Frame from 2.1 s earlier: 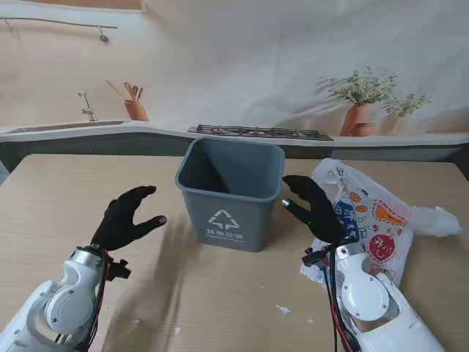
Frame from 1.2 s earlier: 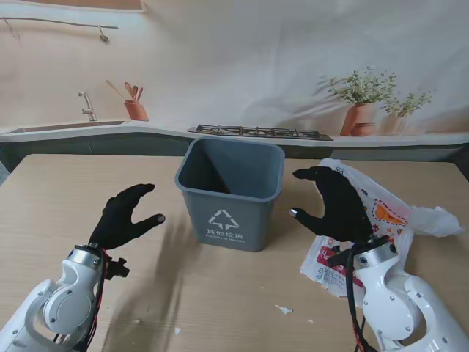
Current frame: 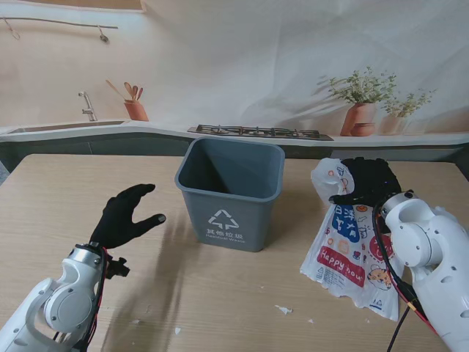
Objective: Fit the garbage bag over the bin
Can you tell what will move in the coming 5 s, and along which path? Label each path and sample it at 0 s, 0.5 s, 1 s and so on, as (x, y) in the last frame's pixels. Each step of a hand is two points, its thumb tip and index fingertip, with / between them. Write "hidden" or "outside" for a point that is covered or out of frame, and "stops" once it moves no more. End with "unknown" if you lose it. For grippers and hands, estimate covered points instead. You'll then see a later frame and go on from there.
white printed plastic bag: (370, 231) (374, 218) (361, 175) (354, 112) (306, 91) (272, 87) (253, 114) (239, 138) (233, 149) (228, 157) (225, 159)
left robot hand: (164, 218)/(154, 186) (164, 217)/(153, 186) (164, 218)/(153, 186) (163, 216)/(152, 186) (162, 216)/(151, 185) (161, 216)/(150, 185) (160, 216)/(149, 185) (159, 216)/(148, 185) (159, 216)/(148, 185) (159, 216)/(147, 184) (155, 216)/(143, 182)
right robot hand: (331, 199)/(342, 162) (344, 188)/(338, 166) (345, 136)/(342, 111) (336, 78)/(337, 51) (304, 37)/(312, 15) (267, 31)/(275, 12) (240, 78)/(233, 50) (224, 125)/(210, 98) (206, 159)/(196, 129) (181, 189)/(180, 153) (176, 212)/(173, 158)

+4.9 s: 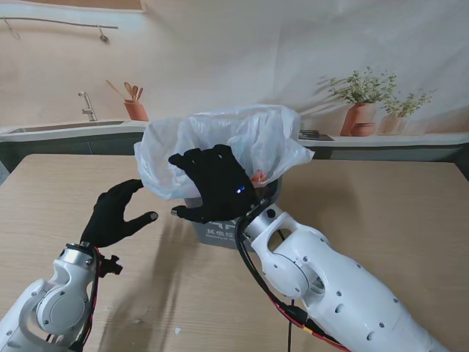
white printed plastic bag: (224, 158) (226, 164) (226, 164) (227, 164) (227, 164) (229, 161) (229, 162) (228, 165) (225, 174) (225, 180) (224, 184)
left robot hand: (156, 216)/(144, 183) (152, 216)/(141, 178) (155, 219)/(148, 161) (175, 210)/(190, 168) (188, 187)/(189, 172) (185, 177)/(185, 166) (184, 176)/(182, 167) (178, 182)/(176, 172) (167, 201)/(165, 190) (161, 221)/(163, 208) (161, 231)/(164, 218)
right robot hand: (173, 211)/(170, 159) (188, 213)/(185, 150) (244, 227)/(237, 162) (261, 228)/(256, 173) (256, 217)/(254, 166) (223, 206)/(224, 158) (248, 174)/(237, 158) (261, 180)/(249, 168) (267, 203)/(257, 193) (273, 215)/(262, 206) (277, 222)/(266, 210)

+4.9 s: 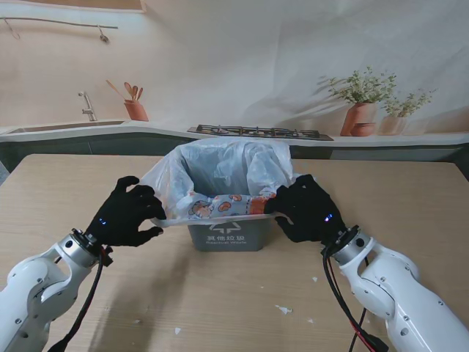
left robot hand: (161, 231)/(164, 218) (162, 229)/(166, 216) (162, 229)/(165, 216) (161, 229)/(164, 217) (161, 229)/(163, 217) (161, 229)/(163, 217) (161, 229)/(163, 217) (161, 229)/(163, 217) (159, 229)/(162, 215) (158, 239)/(166, 185) (150, 192)/(143, 142)
right robot hand: (277, 219)/(265, 210) (276, 237)/(267, 213) (283, 242)/(274, 208) (295, 211)/(288, 180) (297, 195)/(296, 160) (254, 211)/(249, 177) (228, 227)/(219, 196) (229, 225)/(219, 196) (232, 217)/(222, 196) (234, 210)/(226, 195) (233, 210)/(225, 195)

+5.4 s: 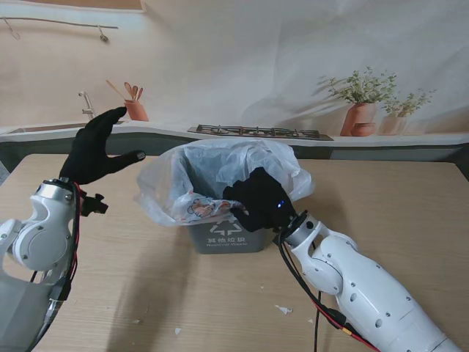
grey waste bin: (227, 197) (227, 197) (227, 197) (226, 197) (226, 196) (226, 195) (226, 194) (227, 184) (229, 187) (229, 194) (227, 196)
left robot hand: (144, 155)/(125, 110) (167, 172)/(156, 148) (168, 158)/(162, 144) (163, 144)/(159, 134) (171, 153)/(168, 143) (177, 164)/(173, 154) (175, 160)/(164, 141) (173, 152)/(161, 134) (175, 147)/(163, 135) (170, 135)/(158, 125) (172, 148)/(171, 128)

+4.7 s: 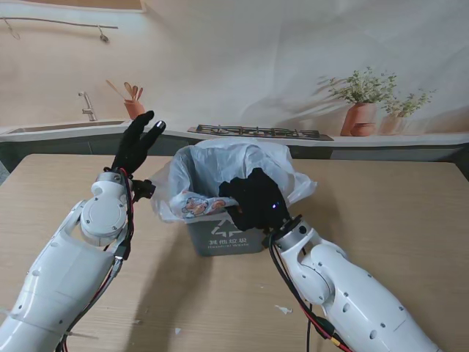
left robot hand: (163, 125)/(152, 114) (179, 169)/(185, 141) (179, 215)/(191, 177) (187, 214)/(195, 193) (189, 210)/(194, 193) (191, 212)/(195, 194) (192, 213)/(197, 194) (194, 213)/(198, 194) (196, 213)/(201, 194) stops
right robot hand: (226, 208)/(220, 192) (221, 206)/(213, 188) (220, 207)/(213, 188) (217, 212)/(209, 184) (225, 206)/(222, 166) (254, 180)/(260, 138) (258, 168)/(266, 136) (273, 161)/(272, 137) (279, 148)/(287, 129) (281, 155)/(290, 143) (286, 168)/(287, 156)

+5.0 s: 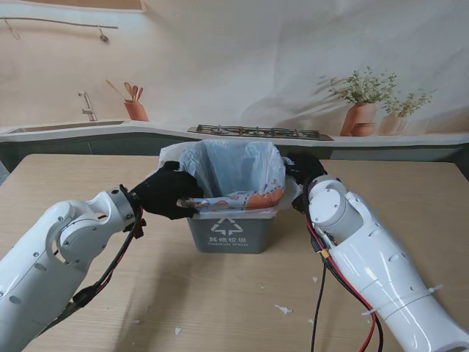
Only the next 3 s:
left robot hand: (197, 213)/(203, 194) (197, 213)/(203, 194) (197, 213)/(203, 194) (200, 217)/(216, 171) (189, 200)/(188, 145) (164, 209)/(150, 158) (162, 223)/(147, 179)
right robot hand: (286, 168)/(287, 155) (288, 164)/(289, 151) (292, 148)/(298, 135) (297, 158)/(302, 137) (300, 175)/(301, 145) (299, 198)/(299, 167) (297, 210)/(297, 181)

